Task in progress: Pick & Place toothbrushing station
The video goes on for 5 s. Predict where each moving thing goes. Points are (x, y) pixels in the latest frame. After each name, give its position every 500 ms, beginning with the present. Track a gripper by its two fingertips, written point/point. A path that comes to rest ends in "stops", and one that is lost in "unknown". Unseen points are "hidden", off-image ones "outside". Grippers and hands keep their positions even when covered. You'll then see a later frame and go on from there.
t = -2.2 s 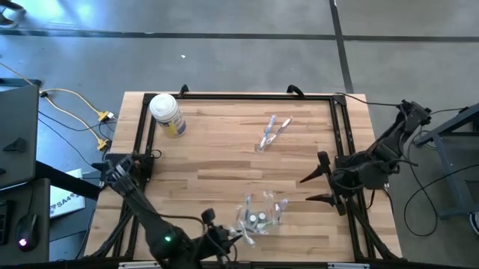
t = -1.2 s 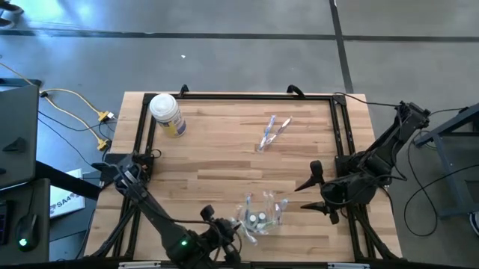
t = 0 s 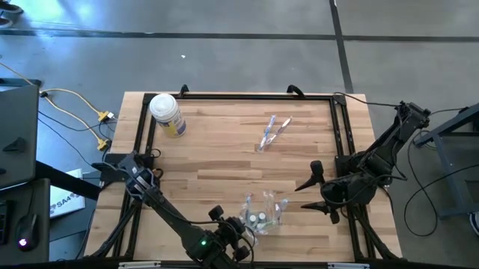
robot's left gripper: (243, 220)/(244, 221) (243, 222)/(244, 223) (241, 219)/(244, 224) (242, 218)/(246, 223) (243, 219)/(247, 224) (241, 216)/(248, 226) (242, 219)/(248, 231) (232, 207)/(238, 220) (221, 183)/(228, 196) stops
robot's right gripper: (300, 207)/(295, 192) (300, 207)/(295, 192) (299, 207)/(295, 191) (304, 215)/(297, 199) (306, 218)/(299, 203) (306, 218)/(299, 203) (303, 210)/(297, 195) (309, 158)/(311, 143) (306, 128)/(311, 114) (289, 119)/(294, 108) (287, 121)/(289, 111)

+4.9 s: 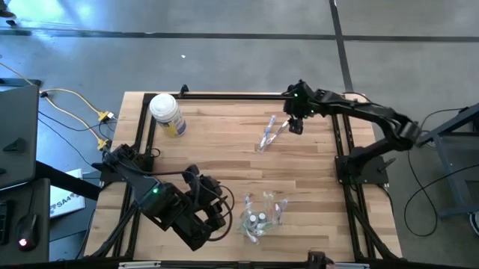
wrapped blue toothbrush: (266, 133) (266, 133) (266, 133) (263, 132) (257, 110) stops
wrapped grey toothbrush: (277, 133) (277, 133) (277, 133) (275, 134) (290, 143) (301, 147) (303, 166) (307, 202) (299, 220) (286, 220) (278, 212)
robot's left gripper: (220, 182)/(227, 195) (219, 184)/(226, 196) (220, 183)/(226, 195) (219, 184)/(226, 197) (224, 190)/(229, 202) (227, 182)/(233, 194) (227, 172)/(233, 184) (224, 181)/(229, 194) stops
robot's right gripper: (287, 120)/(290, 110) (284, 125)/(286, 116) (281, 133)/(282, 123) (285, 136)/(286, 132) (295, 143)/(295, 143) (304, 146)/(304, 145) (297, 167)/(297, 167) (307, 203)/(307, 202) (292, 222)/(292, 221) (276, 219)/(276, 218) (273, 212)/(273, 211)

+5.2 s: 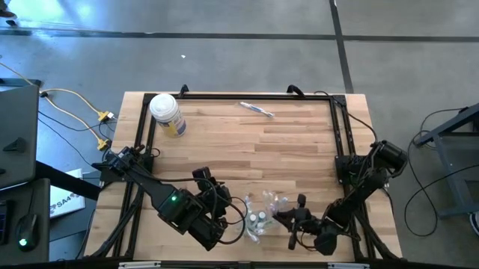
robot's left gripper: (225, 182)/(229, 195) (224, 182)/(229, 195) (224, 182)/(229, 195) (225, 182)/(229, 195) (224, 181)/(227, 194) (224, 135)/(223, 148) (238, 83)/(241, 93) (239, 82)/(240, 90) (244, 93)/(242, 101) (239, 98)/(238, 105) (248, 100)/(250, 106)
robot's right gripper: (273, 215)/(273, 214) (271, 217)/(271, 215) (270, 219)/(271, 215) (271, 222)/(273, 214) (281, 234)/(281, 224) (289, 247)/(287, 236) (284, 240)/(282, 229) (277, 230)/(276, 219) (276, 228)/(275, 218) (272, 224)/(271, 213) (268, 222)/(267, 212)

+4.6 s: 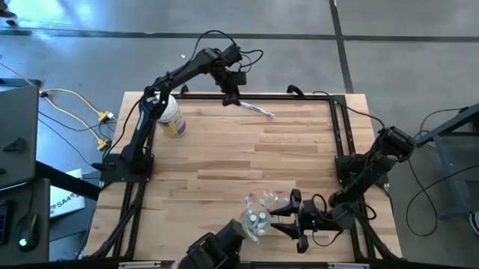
robot's left gripper: (240, 99)/(239, 105) (251, 100)/(252, 107) (250, 97)/(251, 104) (246, 113)/(244, 123) (236, 129)/(237, 141) (219, 118)/(222, 131) (220, 114)/(223, 127) (217, 118)/(221, 131) (217, 118)/(220, 131) stops
robot's right gripper: (271, 224)/(270, 214) (269, 221)/(268, 211) (286, 214)/(287, 202) (296, 145)/(303, 138) (281, 111)/(289, 102) (272, 102)/(276, 95) (262, 93)/(266, 87) (260, 101)/(263, 95) (254, 106)/(258, 101) (256, 110)/(260, 104) (256, 113)/(263, 105)

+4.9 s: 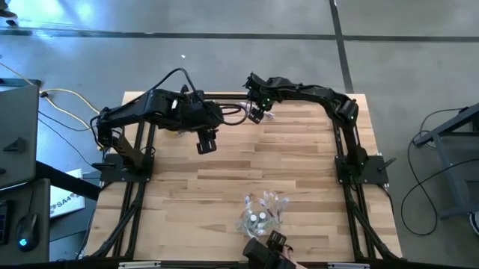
wrapped blue toothbrush: (257, 110) (257, 110) (257, 110) (256, 111) (255, 112) (253, 118) (271, 137) (286, 158) (284, 180) (278, 186) (267, 183)
robot's left gripper: (215, 116)/(218, 129) (215, 115)/(218, 128) (215, 116)/(218, 129) (215, 116)/(218, 129) (215, 119)/(218, 132) (216, 133)/(218, 146) (213, 152)/(216, 167) (224, 160)/(228, 173) (240, 180)/(240, 194) (249, 187)/(248, 201) (248, 193)/(248, 207)
robot's right gripper: (256, 114)/(262, 106) (258, 115)/(265, 107) (260, 118)/(266, 110) (263, 118)/(266, 114) (266, 116)/(266, 116) (267, 119)/(267, 119) (287, 141)/(287, 141) (292, 153)/(292, 153) (294, 170)/(294, 170) (286, 177)/(287, 177) (277, 174)/(277, 174)

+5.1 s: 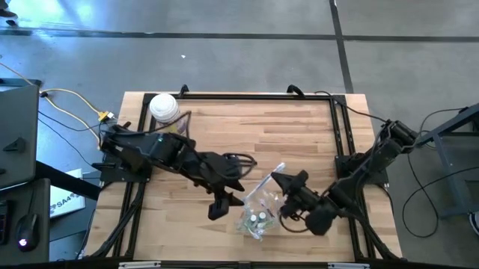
wrapped blue toothbrush: (264, 182) (249, 197) (242, 197) (240, 194) (241, 190) (241, 186) (241, 182) (240, 183) (239, 185) (225, 192) (216, 206)
robot's left gripper: (246, 191)/(246, 204) (236, 179)/(241, 190) (235, 180)/(240, 191) (238, 183)/(243, 194) (240, 187)/(243, 199) (240, 188)/(243, 200) (240, 192)/(241, 195) (238, 191)/(239, 192) (238, 190)/(238, 191) (230, 190)/(230, 191) (224, 197)/(224, 199)
robot's right gripper: (273, 174)/(273, 174) (256, 184)/(256, 184) (247, 185)/(247, 185) (245, 178)/(245, 178) (244, 170)/(244, 170) (244, 170)/(244, 170) (245, 174)/(245, 174) (250, 178)/(250, 178) (268, 186)/(268, 186) (309, 165)/(309, 165) (318, 142)/(318, 142)

